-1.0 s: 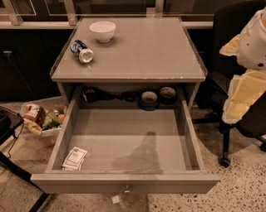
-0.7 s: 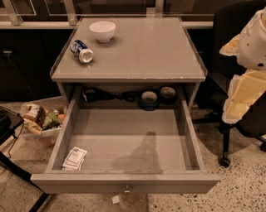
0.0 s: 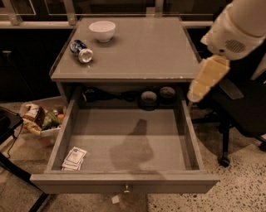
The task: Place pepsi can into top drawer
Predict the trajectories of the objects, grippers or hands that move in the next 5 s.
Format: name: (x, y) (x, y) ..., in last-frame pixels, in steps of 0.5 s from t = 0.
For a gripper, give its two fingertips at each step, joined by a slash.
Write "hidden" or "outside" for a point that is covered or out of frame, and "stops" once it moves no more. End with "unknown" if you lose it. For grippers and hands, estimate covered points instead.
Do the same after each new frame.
robot gripper with yellow fingers: (193, 99)/(202, 41) (155, 84)/(176, 36) (154, 80)/(177, 34) (137, 72)/(160, 32) (107, 66)/(129, 33) (80, 64)/(100, 37) (72, 64)/(92, 39) (70, 63)/(91, 39) (67, 61)/(88, 41) (67, 60)/(87, 42) (71, 58)/(90, 42)

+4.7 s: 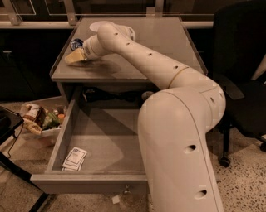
blue pepsi can: (81, 50) (85, 47) (89, 44) (93, 45) (99, 54) (105, 63) (111, 80) (116, 103) (118, 121) (118, 130) (118, 131)
robot gripper with yellow fingers: (66, 60)/(86, 42) (73, 57)/(91, 43) (79, 54)/(96, 43) (85, 56)/(101, 46) (92, 66)/(107, 53) (99, 76)/(113, 61) (108, 93)/(119, 77) (116, 115)/(123, 99) (120, 131)/(125, 116) (122, 139)/(127, 125) (122, 141)/(127, 127)

